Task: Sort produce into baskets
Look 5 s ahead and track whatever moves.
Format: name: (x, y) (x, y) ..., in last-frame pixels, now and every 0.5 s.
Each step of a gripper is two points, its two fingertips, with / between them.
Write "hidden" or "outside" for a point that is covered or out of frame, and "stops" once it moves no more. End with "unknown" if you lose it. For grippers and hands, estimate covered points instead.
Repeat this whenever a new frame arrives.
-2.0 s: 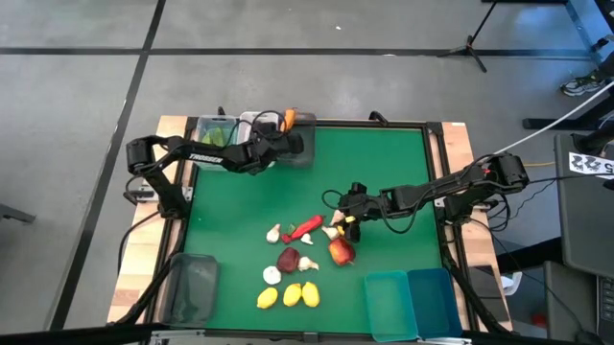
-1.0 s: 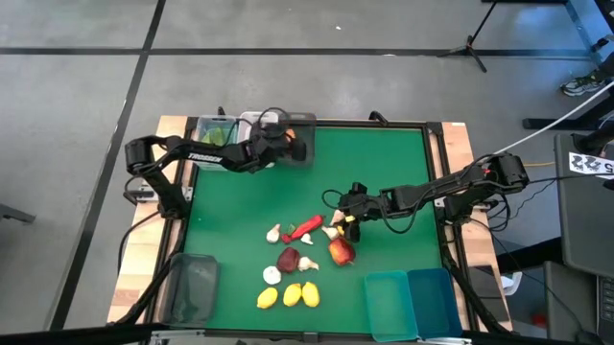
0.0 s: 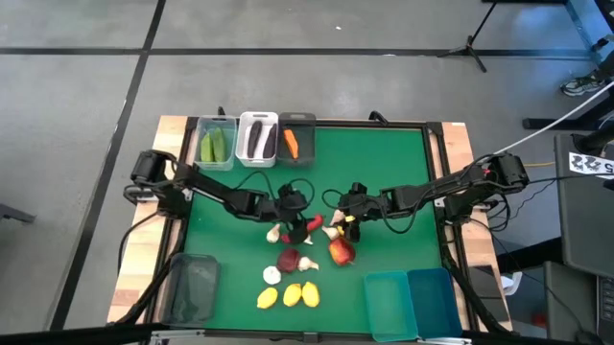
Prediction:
red chili pepper: (307, 226) (306, 226) (306, 221) (307, 200) (305, 156) (298, 133) (299, 133) (300, 135) (303, 143) stops
small white garlic: (306, 239) (306, 246) (305, 251) stops
robot's left gripper: (311, 207)/(315, 220) (309, 217)/(313, 230) (307, 215)/(311, 226) (313, 206)/(316, 212) (304, 152)/(310, 155) (297, 126)/(303, 127) (298, 127)/(303, 128) (299, 129)/(306, 130) (302, 130)/(314, 136) (295, 170)/(302, 185) (283, 208)/(287, 223)

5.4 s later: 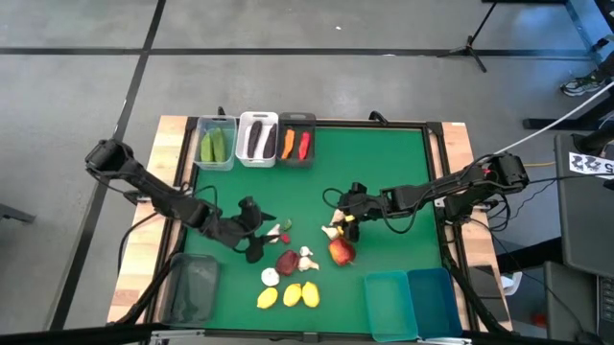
cream garlic bulb: (273, 234) (273, 233) (272, 231) (274, 225) (273, 221) (272, 216) (273, 213) (273, 218) (273, 233) (242, 258) (200, 280)
robot's left gripper: (277, 220)/(280, 236) (274, 228)/(277, 244) (273, 222)/(277, 238) (269, 219)/(276, 233) (268, 215)/(276, 228) (268, 209)/(277, 221) (270, 210)/(276, 219) (272, 214)/(277, 221) (272, 226)/(276, 234) (238, 254)/(238, 261) (196, 283)/(199, 288)

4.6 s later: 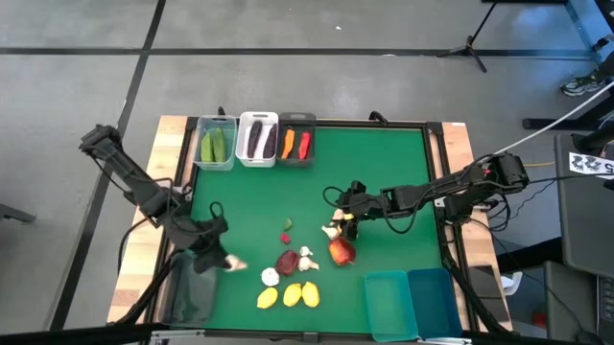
cream garlic bulb: (234, 264) (192, 285) (189, 277) (192, 276) (195, 280) stops
robot's left gripper: (229, 262)/(230, 268) (188, 283)/(192, 288) (183, 269)/(188, 275) (188, 267)/(193, 273) (188, 268)/(195, 279) (239, 257)/(239, 268) (269, 242)/(271, 261) (268, 257)/(270, 276) (268, 259)/(270, 277) (270, 263)/(271, 281) (271, 265)/(272, 278)

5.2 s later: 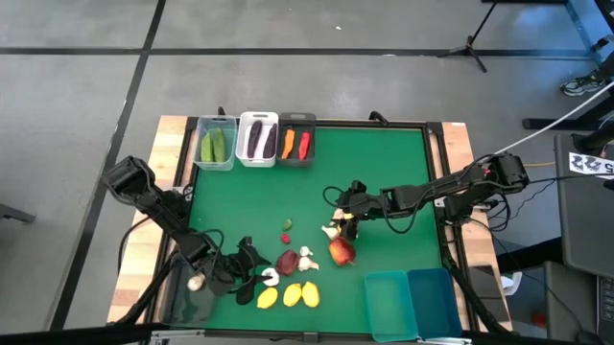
cream garlic bulb: (196, 283) (196, 283) (196, 283) (196, 283) (196, 283) (197, 281) (199, 280) hidden hidden hidden (204, 271)
round white garlic bulb: (270, 277) (270, 277) (262, 280) (253, 283) (244, 286) (213, 295) (190, 303) (186, 305) (182, 307) stops
robot's left gripper: (272, 266)/(272, 278) (272, 269)/(272, 276) (272, 272)/(272, 273) (274, 270)/(274, 270) (249, 276)/(249, 276) (213, 290)/(213, 291) (194, 287)/(194, 287) (188, 280)/(188, 282) (199, 287)/(200, 295) (249, 239)/(249, 251) (297, 228)/(298, 242)

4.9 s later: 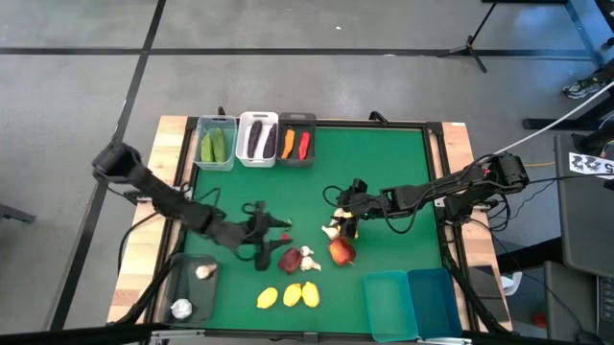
robot's left gripper: (291, 227)/(293, 241) (320, 241)/(319, 255) (320, 244)/(318, 258) (320, 248)/(317, 261) (321, 259)/(318, 272) (315, 263)/(312, 276) (319, 259)/(317, 272) (320, 264)/(317, 277) (317, 266)/(314, 276) (314, 265)/(313, 270) (315, 265)/(314, 268)

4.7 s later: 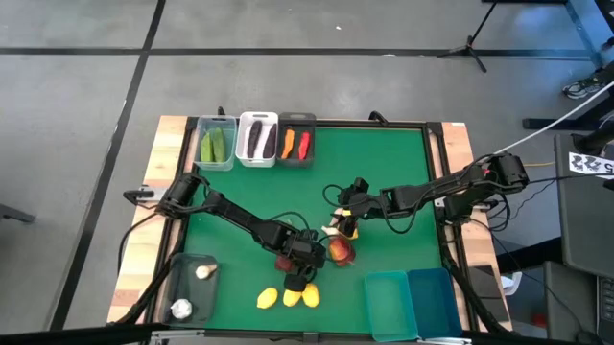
robot's left gripper: (314, 266)/(313, 269) (311, 263)/(310, 266) (250, 278)/(249, 282) (205, 286)/(206, 291) (190, 277)/(195, 289) (252, 223)/(259, 235) (273, 209)/(280, 219) (286, 206)/(291, 216) (292, 220)/(296, 229) (286, 220)/(292, 229) (282, 216)/(288, 225)

